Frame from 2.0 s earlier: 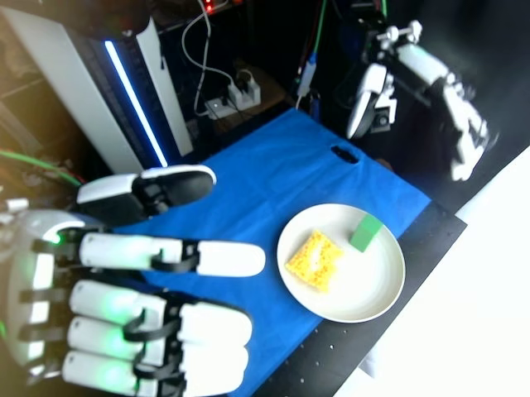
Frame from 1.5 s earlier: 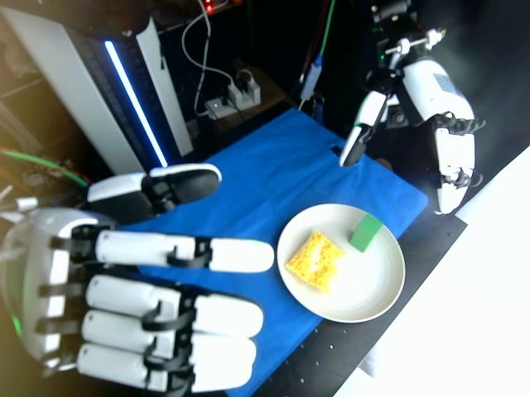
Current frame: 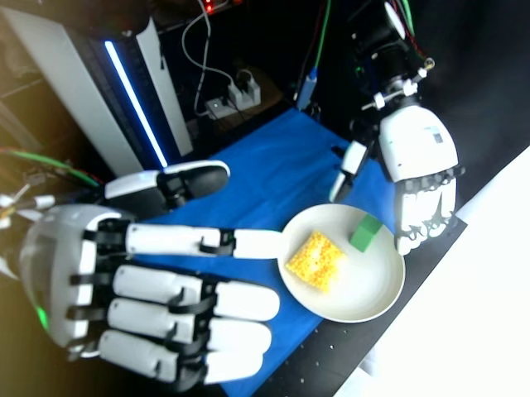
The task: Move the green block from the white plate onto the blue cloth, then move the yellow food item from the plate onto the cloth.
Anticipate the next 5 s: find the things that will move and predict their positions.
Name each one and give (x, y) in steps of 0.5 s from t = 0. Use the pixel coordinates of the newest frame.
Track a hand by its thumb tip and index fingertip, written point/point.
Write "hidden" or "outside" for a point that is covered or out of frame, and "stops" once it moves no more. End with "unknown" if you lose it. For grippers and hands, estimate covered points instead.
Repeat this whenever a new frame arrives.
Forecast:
green block: (365, 232) (365, 232) (365, 232) (362, 232) (359, 230) (359, 223) (359, 215) (350, 199) (305, 171) (282, 157) (277, 159)
left robot hand: (227, 172)/(287, 245) (231, 171)/(291, 242) (234, 170)/(295, 238) (233, 169)/(294, 239) (232, 167)/(295, 239) (235, 164)/(299, 234) (238, 161)/(303, 229) (239, 160)/(305, 228) stops
right robot hand: (334, 200)/(402, 252) (338, 207)/(397, 256) (343, 213)/(393, 259) (344, 218)/(383, 255) (346, 219)/(376, 250) (350, 211)/(374, 239) (354, 202)/(373, 228) (347, 185)/(357, 207) (304, 158)/(304, 170) (282, 145)/(277, 154) (277, 147)/(272, 160)

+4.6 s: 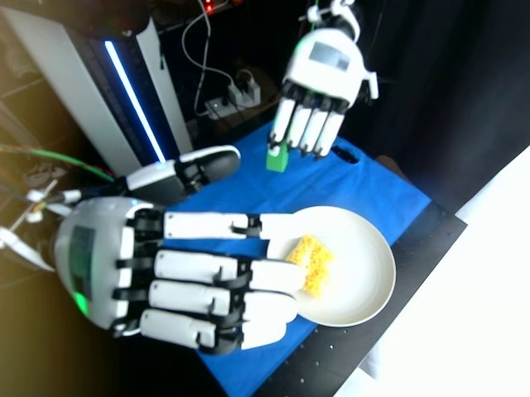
left robot hand: (238, 156)/(305, 227) (240, 160)/(307, 225) (241, 160)/(308, 225) (241, 160)/(309, 225) (242, 163)/(309, 227) (244, 171)/(310, 232) (267, 197)/(352, 262) (296, 212)/(397, 247) (303, 228)/(400, 249) (302, 236)/(397, 251) (302, 232)/(394, 246)
right robot hand: (279, 143)/(273, 152) (277, 148)/(272, 163) (273, 146)/(271, 172) (269, 143)/(269, 181) (258, 131)/(267, 182) (267, 121)/(293, 173) (309, 136)/(371, 184) (339, 151)/(427, 196) (348, 152)/(437, 195) (350, 154)/(444, 196) (352, 155)/(441, 197)

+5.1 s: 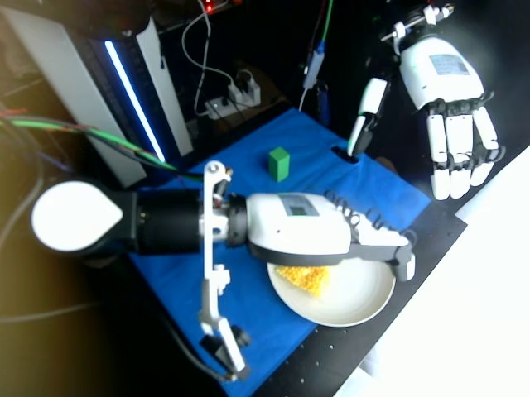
yellow food item: (306, 265) (306, 266) (307, 267) hidden hidden hidden (306, 280) (299, 278) (288, 256) (260, 238) (235, 225)
left robot hand: (301, 231)/(393, 245) (302, 235)/(392, 248) (303, 250)/(381, 265) (303, 261)/(368, 275) (304, 263)/(352, 283) (306, 265)/(338, 289) (305, 267)/(327, 290) (294, 265)/(319, 288) (281, 247)/(309, 261) (253, 242)/(280, 239) (230, 238)/(255, 223)
right robot hand: (352, 156)/(441, 198) (349, 155)/(442, 197) (344, 153)/(434, 199) (349, 153)/(446, 198) (360, 149)/(464, 189) (359, 148)/(472, 186) (356, 146)/(468, 188) (357, 149)/(464, 192) (359, 153)/(463, 196) (358, 156)/(458, 200) (361, 158)/(458, 200)

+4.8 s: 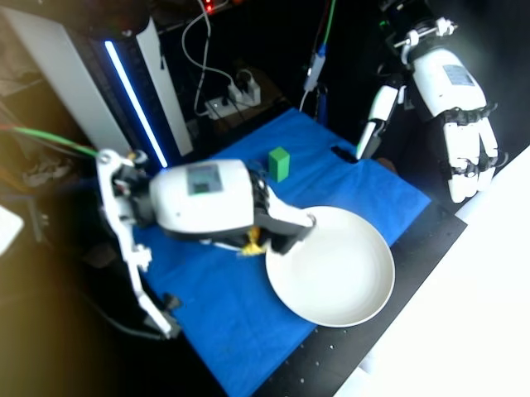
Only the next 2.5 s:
yellow food item: (245, 231) (228, 221) (232, 230) hidden hidden hidden
left robot hand: (238, 243)/(265, 230) (222, 232)/(250, 215) (210, 223)/(273, 191) (213, 195)/(296, 173) (221, 160)/(318, 158) (227, 135)/(334, 147)
right robot hand: (359, 158)/(457, 201) (363, 157)/(458, 199) (361, 157)/(454, 200) (356, 142)/(458, 188) (350, 121)/(465, 170) (345, 106)/(470, 158)

